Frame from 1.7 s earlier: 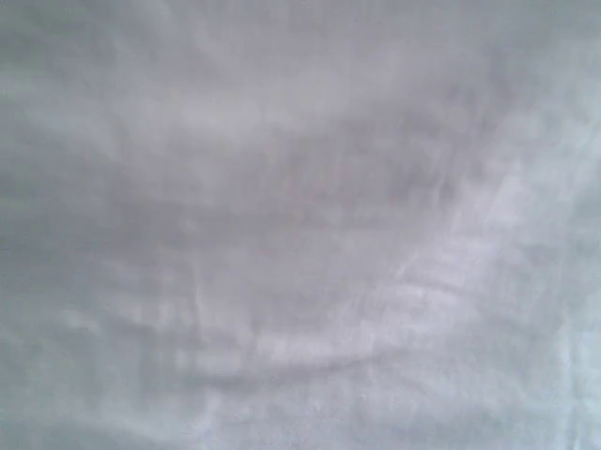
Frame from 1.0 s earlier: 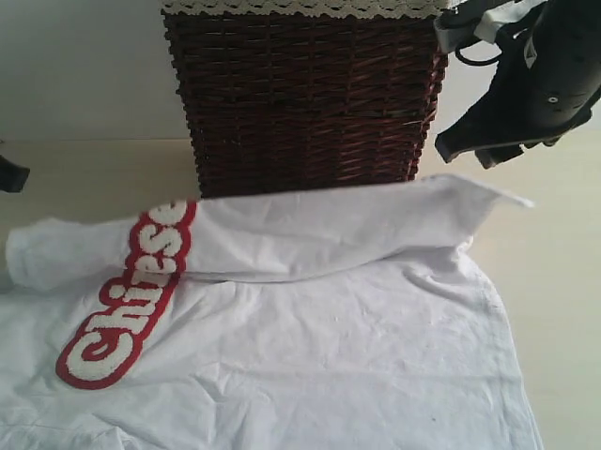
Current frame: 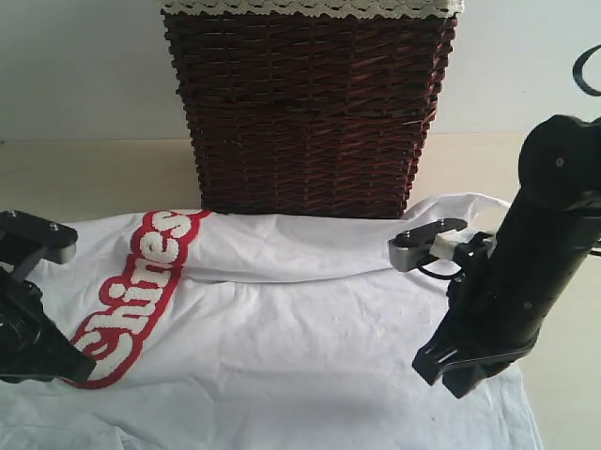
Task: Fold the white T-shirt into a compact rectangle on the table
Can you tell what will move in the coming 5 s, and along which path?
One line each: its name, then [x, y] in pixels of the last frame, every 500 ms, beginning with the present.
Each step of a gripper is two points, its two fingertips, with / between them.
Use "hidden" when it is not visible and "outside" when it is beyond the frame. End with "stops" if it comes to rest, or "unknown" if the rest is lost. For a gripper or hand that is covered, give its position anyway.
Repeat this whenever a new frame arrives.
white T-shirt with red lettering: [258, 339] [260, 341] [262, 342] [263, 342] [270, 347] [288, 365] [272, 350] [268, 345] stops
robot's left gripper: [57, 370]/[58, 370] outside outside [118, 260]/[142, 272] [107, 326]/[109, 327] outside [88, 305]/[89, 306] [53, 298]/[103, 320] outside [6, 306]/[2, 317] [34, 286]/[12, 361]
robot's right gripper: [446, 393]/[446, 393] [439, 446]/[439, 445] outside [413, 276]/[413, 276] [399, 288]/[399, 288] [400, 309]/[401, 309] [388, 298]/[389, 298] [410, 290]/[410, 289] [426, 303]/[426, 303] [430, 322]/[435, 290] [426, 320]/[432, 287]

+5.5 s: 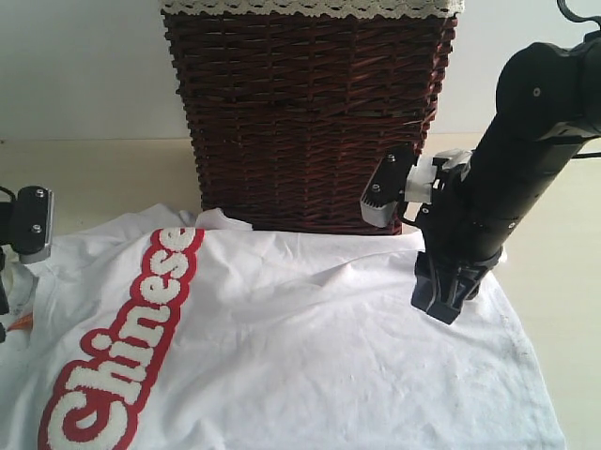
white T-shirt with red lettering: [268, 345] [268, 345] [268, 345] [268, 345] [268, 345] [268, 345] [268, 345] [267, 345] [263, 342] [248, 311] [254, 255]
robot's left gripper: [4, 316]/outside outside [21, 291]/outside [40, 285]/outside [37, 289]/[1, 368] [47, 311]/[9, 387] [31, 350]/[30, 352] [32, 350]/[31, 353] [31, 323]/[30, 326] [4, 213]/[4, 216] outside
robot's right gripper: [416, 312]/[425, 280] [400, 307]/[412, 278] [440, 322]/[445, 277] [498, 404]/[474, 311] [478, 408]/[458, 317] [475, 405]/[455, 315] [478, 401]/[462, 312] [480, 396]/[472, 360] [465, 344]/[465, 340] [514, 226]/[514, 222] [594, 142]/[596, 137]

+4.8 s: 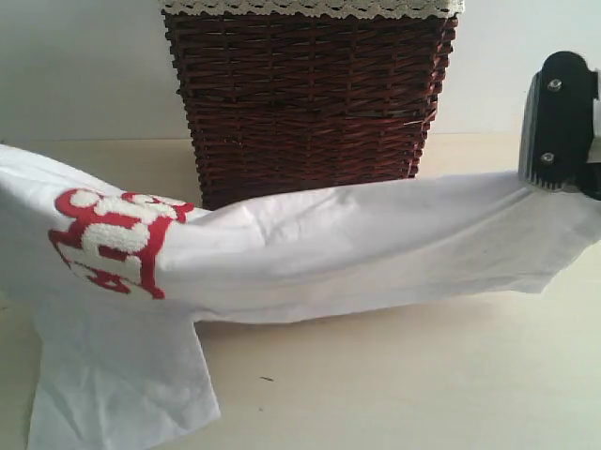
white T-shirt with red lettering: [239, 272] [277, 230] [268, 216] [295, 380] [272, 378] [256, 354] [248, 343] stops
robot's left gripper: outside outside outside outside [28, 273]/[28, 276] [22, 247]/[23, 249] [17, 215]/[20, 217] outside/[35, 216] outside/[17, 282] [4, 399]/outside outside
robot's right gripper: [565, 180]/[566, 174] outside outside outside [484, 256]/[489, 250] [469, 251]/[516, 211] [462, 254]/[463, 254] [426, 329]/[426, 329] [441, 372]/[441, 372] [457, 370]/[457, 370] [447, 352]/[447, 352]

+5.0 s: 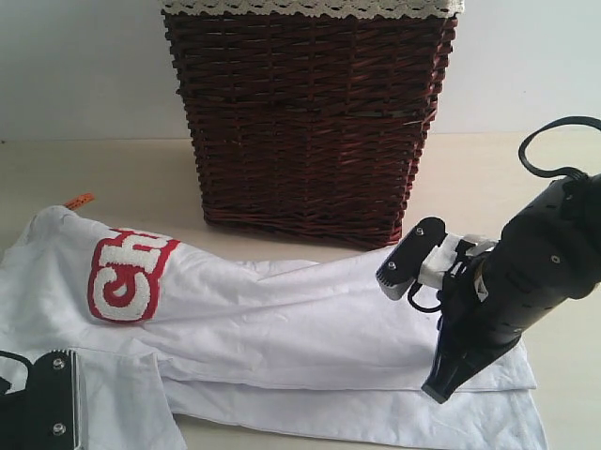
white T-shirt with red lettering: [244, 342] [244, 342] [247, 346] [259, 363] [263, 357] [265, 352] stops
robot's left gripper: outside outside outside outside [95, 319]/[91, 329] [43, 260]/[58, 274] [68, 336]/[89, 340] [81, 350]/[125, 358] outside outside outside
robot's right gripper: [447, 352]/[447, 352] [444, 351]/[444, 351] [439, 349]/[439, 348] [433, 350]/[433, 350] [430, 348]/[430, 348] [423, 345]/[423, 344] [408, 293]/[408, 293] [412, 302]/[412, 302] [413, 307]/[414, 306] [416, 278]/[417, 277] [416, 277]/[416, 277]

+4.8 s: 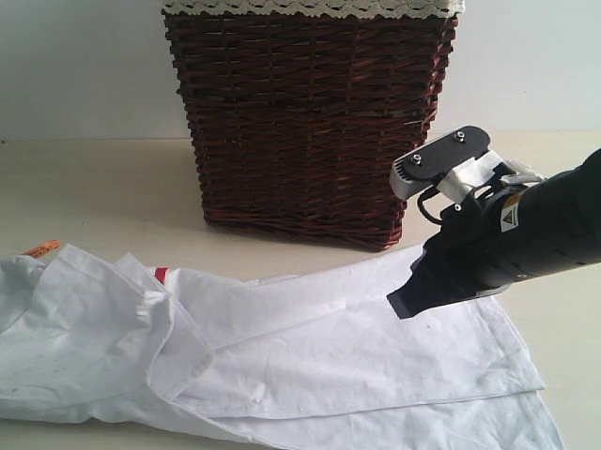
white T-shirt with red lettering: [265, 350] [265, 350] [270, 343] [236, 313] [265, 318] [312, 341] [324, 349] [324, 349] [324, 344] [331, 329] [323, 312]
robot's left gripper: outside outside/[23, 312] [51, 341]/[56, 335] outside [230, 231]/[237, 227] [302, 230]/[344, 207] [218, 291]/[250, 300] [241, 280]/[275, 301] [247, 292]/[279, 316] [232, 345]/[232, 345] [205, 345]/[206, 346]
robot's right gripper: [416, 277]/[416, 277] [416, 277]/[416, 277] [416, 277]/[416, 277] [416, 276]/[416, 276] [494, 195]/[495, 195] [507, 185]/[508, 185] [449, 273]/[450, 272] [399, 321]/[451, 288] [393, 339]/[413, 322] [398, 259]/[404, 255] [339, 202]/[345, 198]

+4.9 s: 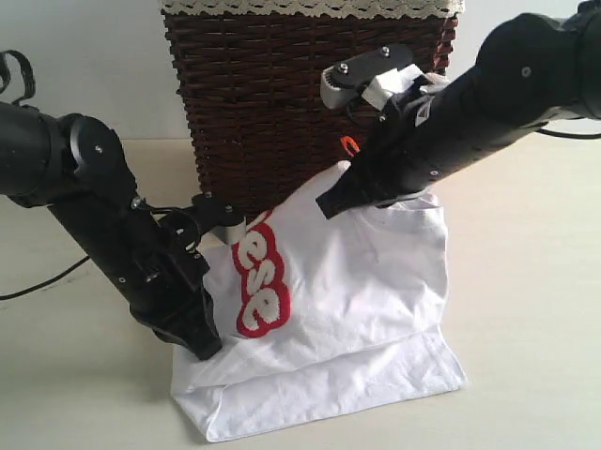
white T-shirt with red lettering: [324, 309] [319, 321] [315, 332] [312, 335] [309, 337] stops
robot's left gripper: [213, 351]/[213, 352] [195, 334]/[200, 340] [224, 309]/[240, 319] [196, 355]/[208, 363] [186, 336]/[204, 348] [127, 235]/[160, 254] outside outside outside outside outside
robot's right gripper: [347, 195]/[353, 192] [372, 272]/[395, 255] [374, 248]/[408, 222] [375, 318]/[375, 318] [389, 341]/[390, 341] [428, 204]/[428, 204] [597, 198]/[598, 197] outside stops

